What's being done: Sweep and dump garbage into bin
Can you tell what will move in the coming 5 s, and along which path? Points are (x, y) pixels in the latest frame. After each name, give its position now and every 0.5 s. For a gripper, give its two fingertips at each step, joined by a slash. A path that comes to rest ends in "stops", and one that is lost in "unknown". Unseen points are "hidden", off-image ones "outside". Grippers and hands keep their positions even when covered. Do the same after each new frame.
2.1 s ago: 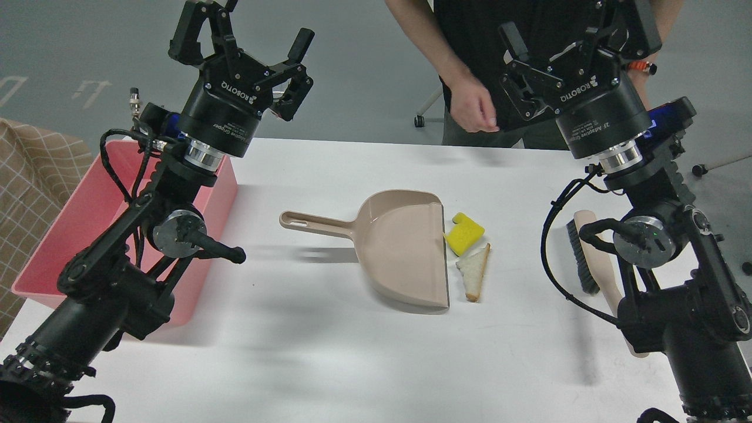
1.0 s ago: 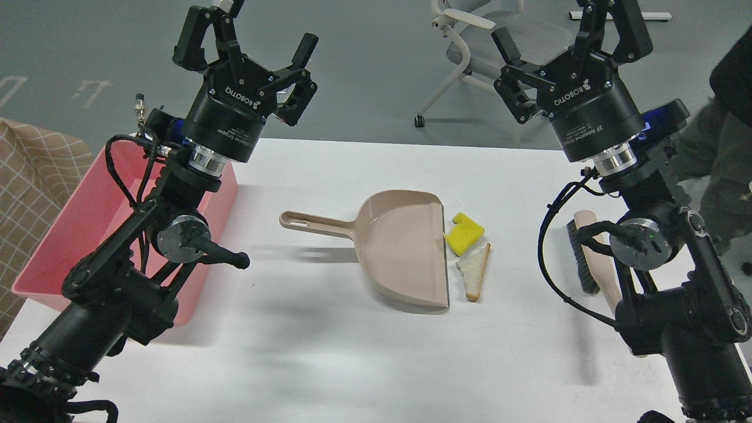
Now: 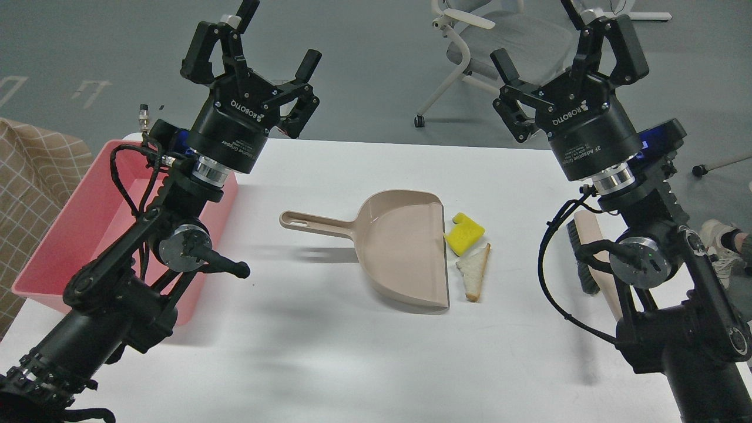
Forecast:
robot's left gripper: (257, 0)/(316, 49) outside/(311, 46) (264, 81)/(302, 120) (308, 168)/(329, 199) (331, 218)/(339, 246) (324, 204)/(325, 231) (337, 222)/(336, 248) (338, 225)/(333, 251) (343, 220)/(336, 246) (336, 209)/(329, 235) (329, 202)/(321, 229)
robot's right gripper: outside/(501, 48) (555, 5)/(499, 58) (563, 11)/(523, 67) outside/(530, 44) outside/(521, 42) (588, 12)/(530, 66) (614, 7)/(552, 61) (627, 2)/(562, 56) (632, 1)/(566, 55) stops

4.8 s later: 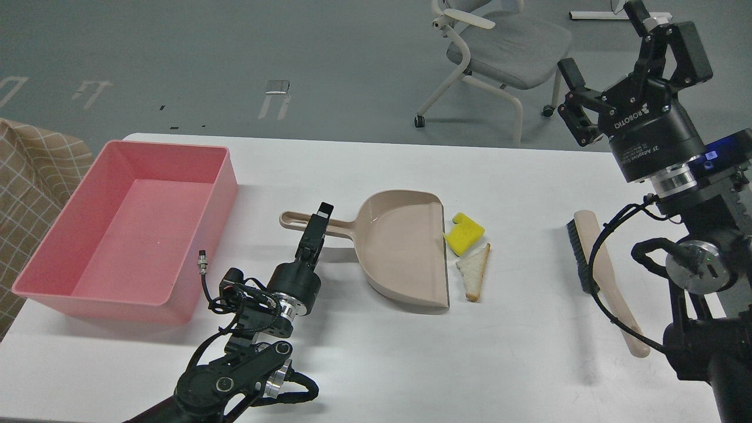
robot's left gripper: (330, 204)/(323, 231) (328, 204)/(323, 226) (325, 209)/(320, 224) (325, 212)/(322, 223) (326, 208)/(323, 218) (324, 201)/(321, 210) (330, 209)/(328, 215) stops
robot's right gripper: (634, 3)/(568, 57) (634, 5)/(569, 58) (634, 6)/(569, 59) (633, 8)/(569, 61) (640, 3)/(573, 56) outside/(593, 52) outside/(595, 51) outside/(630, 53) outside outside outside

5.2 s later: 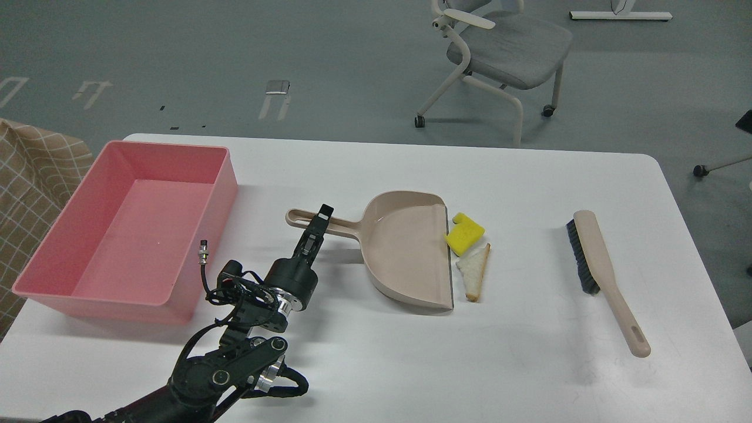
robot's right gripper: (747, 116)/outside (659, 224)/(710, 221) (612, 271)/(658, 269) (611, 294)/(658, 291) (601, 296)/(647, 293) (606, 307)/(649, 305) (600, 303)/(643, 302) (589, 299)/(630, 296) (583, 306)/(621, 301) (588, 305)/(618, 301) (586, 309)/(611, 306)

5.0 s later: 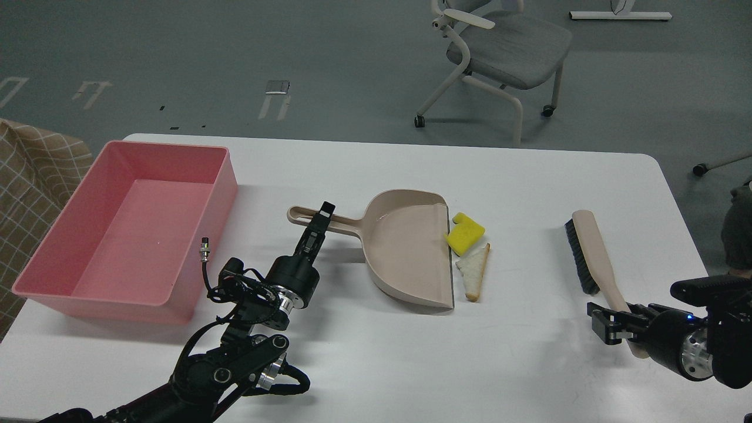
yellow sponge piece: (464, 234) (464, 234) (464, 234) (464, 234) (464, 234) (464, 234) (464, 234) (464, 234) (464, 234) (435, 238) (396, 243)
triangular bread slice: (475, 270) (475, 270) (475, 270) (475, 270) (475, 270) (475, 270) (475, 270) (475, 270) (475, 270) (458, 272) (435, 271)
beige hand brush: (600, 274) (598, 274) (595, 273) (590, 273) (583, 263) (569, 256) (548, 262) (534, 265) (521, 268) (486, 255) (462, 217)
robot's right gripper: (586, 309)/(611, 306) (586, 303)/(610, 300) (587, 301)/(604, 299) (591, 298)/(601, 297) (588, 292)/(595, 291) (566, 278)/(573, 278) (550, 286)/(558, 286) (528, 288)/(535, 289) (519, 294)/(527, 296) (466, 286)/(473, 287) (446, 248)/(453, 251)

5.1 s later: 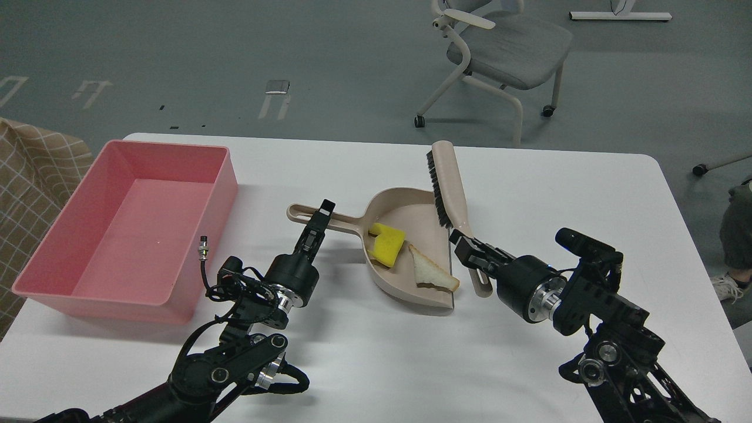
beige dustpan: (397, 242) (397, 233) (393, 218) (377, 196) (374, 178) (347, 158) (307, 144) (262, 139) (219, 144) (185, 149) (148, 153)
yellow sponge piece: (387, 244) (386, 236) (381, 223) (365, 203) (361, 187) (337, 168) (299, 156) (255, 154) (210, 159) (174, 165) (137, 169)
triangular bread slice: (430, 270) (431, 260) (427, 244) (413, 221) (411, 204) (386, 186) (347, 174) (304, 171) (259, 176) (222, 180) (186, 182)
beige hand brush: (456, 208) (487, 186) (513, 177) (530, 176) (530, 180) (530, 182) (531, 183) (532, 187) stops
robot's left gripper: (332, 203)/(331, 206) (331, 205)/(331, 205) (325, 188)/(325, 188) (303, 172)/(303, 172) (305, 153)/(305, 153) (258, 126)/(258, 126) (219, 115)/(219, 115) (175, 110)/(175, 110) (130, 119)/(130, 119) (90, 121)/(90, 121) (43, 128)/(43, 128)
robot's right gripper: (453, 234)/(460, 237) (475, 211)/(482, 215) (507, 201)/(513, 206) (524, 201)/(531, 206) (524, 207)/(530, 212) (523, 206)/(530, 211) (524, 208)/(530, 213) (524, 209)/(531, 214) (526, 213)/(532, 218) stops

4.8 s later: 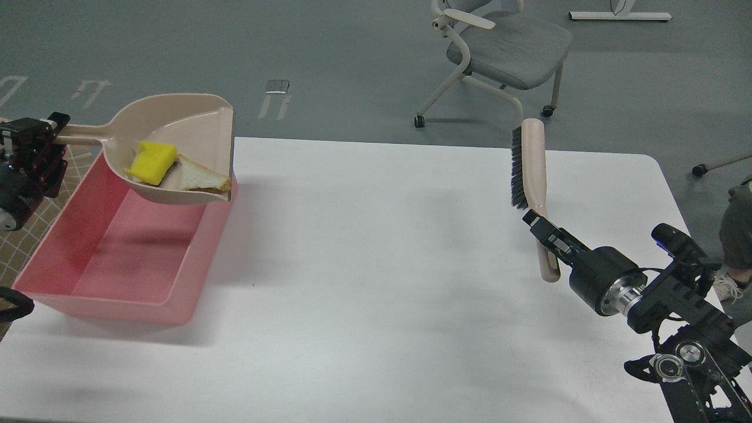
beige dustpan: (161, 147) (125, 164) (95, 174) (72, 151) (71, 130) (70, 111) (66, 91) (83, 81) (124, 80) (108, 80) (145, 92)
yellow sponge piece: (152, 162) (112, 180) (84, 188) (63, 165) (63, 144) (63, 126) (59, 107) (72, 96) (108, 92) (95, 93) (131, 105)
triangular bread slice: (200, 176) (162, 192) (135, 200) (117, 179) (118, 160) (119, 141) (115, 123) (128, 118) (160, 122) (148, 125) (180, 140)
robot's left gripper: (64, 121)/(64, 121) (26, 139)/(26, 139) outside outside outside outside outside outside (8, 21)/(8, 21) outside (35, 18)/(35, 18)

